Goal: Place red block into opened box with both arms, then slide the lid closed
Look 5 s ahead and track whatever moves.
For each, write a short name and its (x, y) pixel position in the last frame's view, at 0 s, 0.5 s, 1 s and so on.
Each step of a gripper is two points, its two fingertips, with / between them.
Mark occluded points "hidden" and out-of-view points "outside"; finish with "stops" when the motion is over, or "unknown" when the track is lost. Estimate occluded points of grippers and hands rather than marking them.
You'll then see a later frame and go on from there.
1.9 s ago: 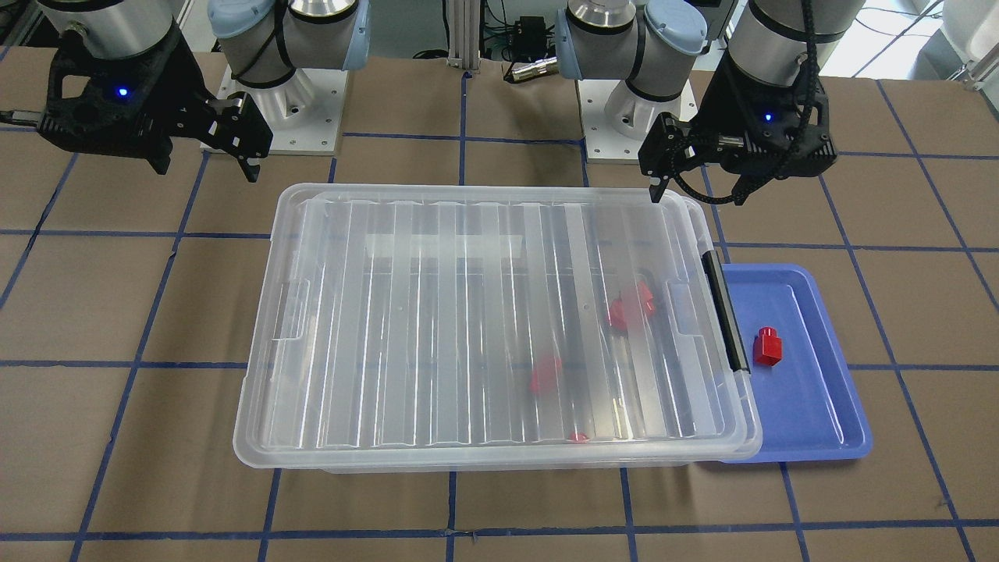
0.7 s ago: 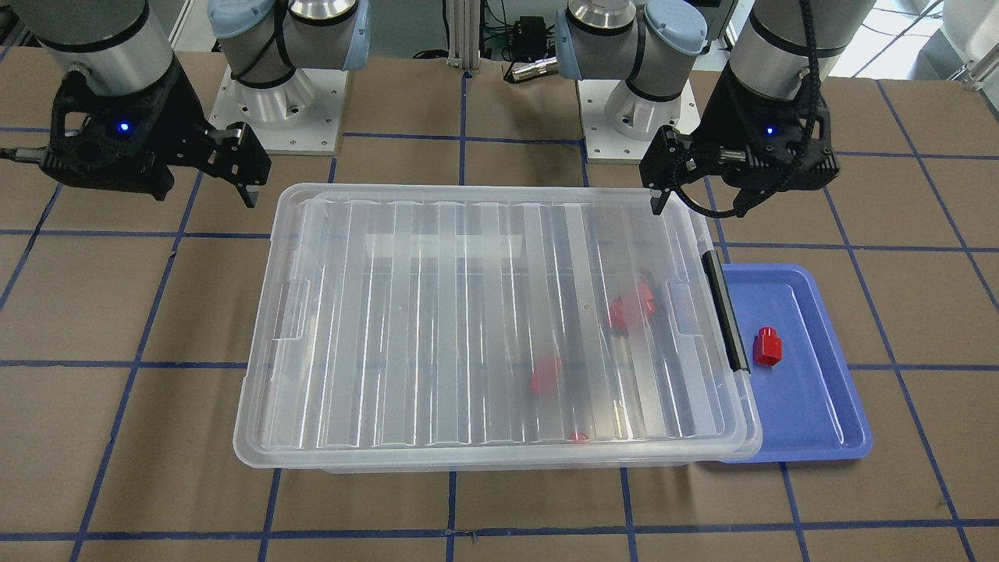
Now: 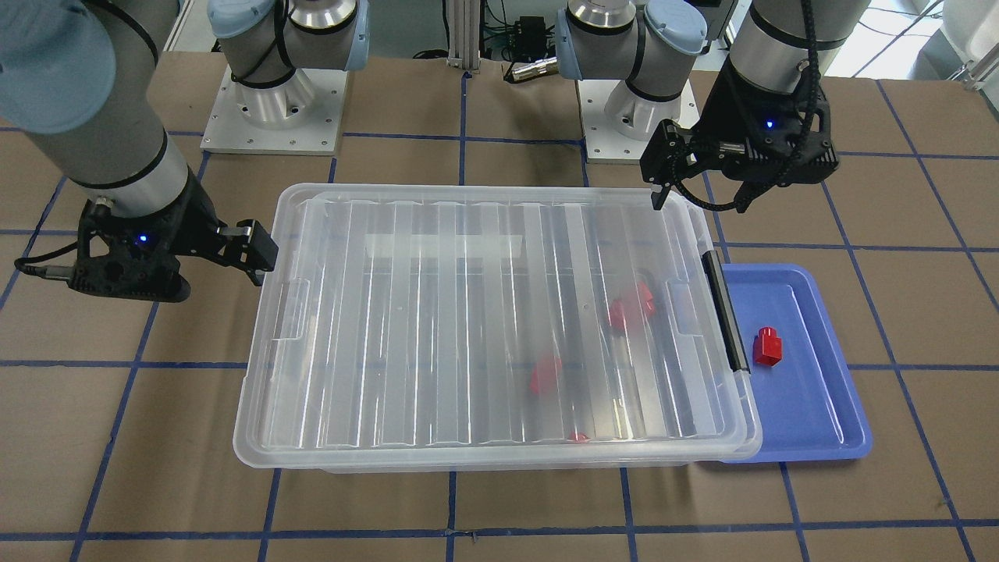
red block: (766, 347) (766, 347) (766, 347) (766, 347) (766, 347) (767, 348) (768, 351) (785, 353) (804, 351) (814, 337) (752, 333)
clear ribbed plastic lid: (495, 320) (495, 320) (495, 320) (474, 320) (447, 320) (413, 319) (371, 317) (356, 316) (347, 315) stops
robot's left gripper: (734, 208)/(658, 206) (759, 222)/(687, 220) (816, 237)/(756, 243) (851, 289)/(796, 296) (848, 340)/(792, 338) (824, 357)/(769, 349) (793, 354)/(742, 345) (779, 355)/(756, 351) (814, 355)/(792, 351) (823, 334)/(797, 330) (727, 316)/(701, 315)
robot's right gripper: (257, 276)/(179, 270) (266, 307)/(192, 302) (274, 314)/(202, 309) (277, 318)/(207, 313) (249, 320)/(177, 317) (190, 317)/(114, 317) (146, 313)/(68, 318) (108, 309)/(27, 318) (92, 306)/(11, 316) (122, 303)/(43, 318) (133, 310)/(58, 325)

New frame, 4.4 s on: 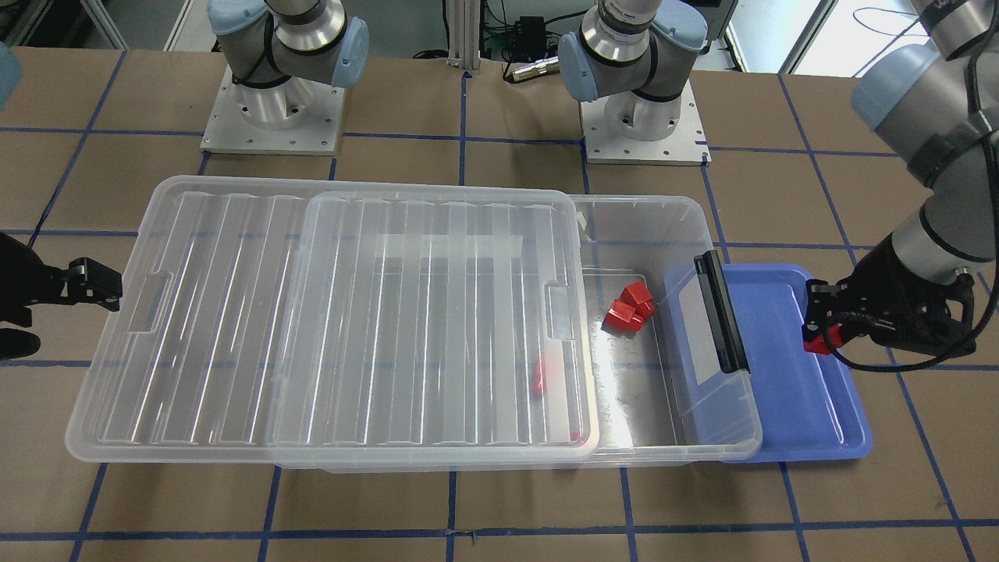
red block: (821, 337) (759, 333) (697, 330) (655, 332) (633, 340) (625, 351) (617, 363) (613, 369) stops
clear ribbed plastic lid: (347, 315) (340, 315) (333, 314) (326, 314) stops
robot's left gripper: (828, 337)/(802, 333) (736, 316)/(710, 314) (688, 326)/(663, 325) (664, 334)/(642, 335) (645, 339)/(623, 339) (632, 347)/(611, 347) (625, 367)/(605, 367) (644, 365)/(603, 365) (666, 343)/(607, 343) (702, 276)/(633, 276) (745, 197)/(666, 197)
robot's right gripper: (117, 303)/(37, 317) (133, 309)/(58, 324) (119, 310)/(44, 327) (100, 309)/(24, 326) (96, 308)/(18, 324) (73, 307)/outside (61, 304)/outside (62, 303)/outside (51, 301)/outside (43, 303)/outside (49, 312)/outside

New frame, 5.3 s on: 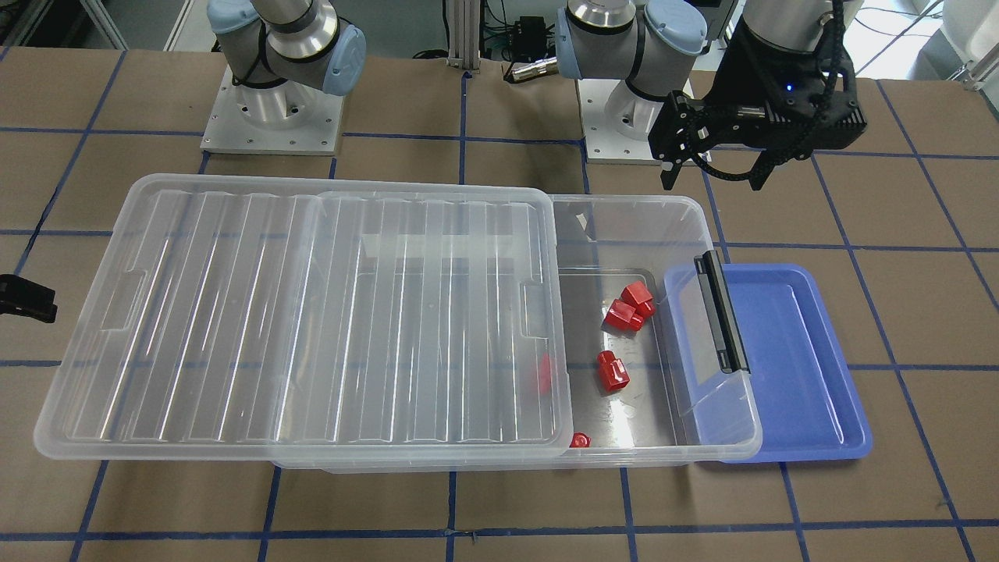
clear ribbed plastic lid: (320, 314) (328, 314) (336, 315) (370, 317) (425, 320) (442, 320) (460, 320) (476, 320) stops
robot's right gripper: (49, 313)/outside (73, 310)/outside (87, 312)/(13, 308) (128, 320)/(55, 313) (185, 327)/(113, 316) (222, 329)/(153, 316) (235, 330)/(167, 317) (234, 329)/(164, 317) (225, 325)/(153, 313) (204, 291)/(126, 277) (244, 240)/(160, 231)

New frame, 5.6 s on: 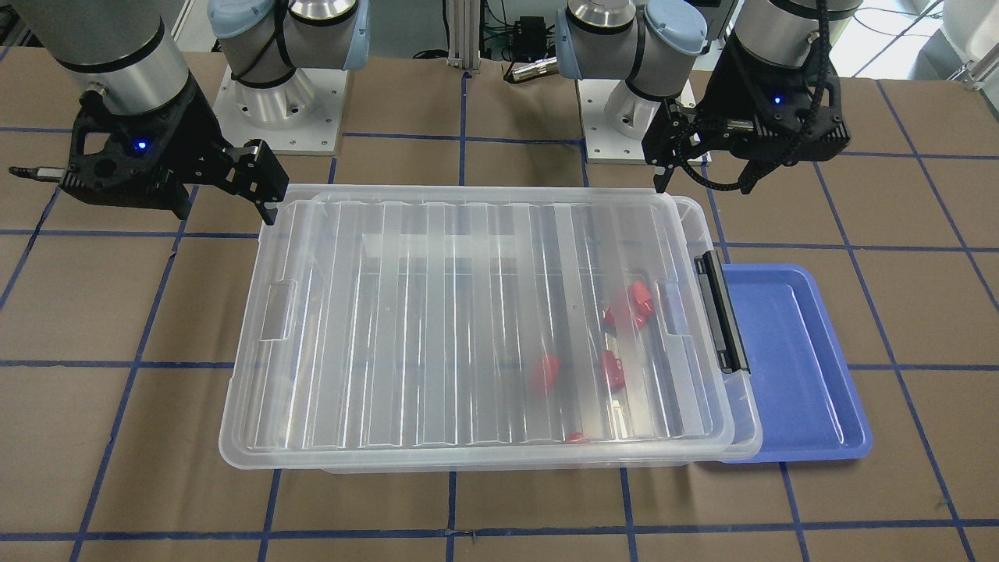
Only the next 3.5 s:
robot's right gripper: (270, 220)/(191, 215) (249, 215)/(169, 206) (248, 215)/(169, 206) (249, 214)/(169, 205) (248, 213)/(167, 204) stops

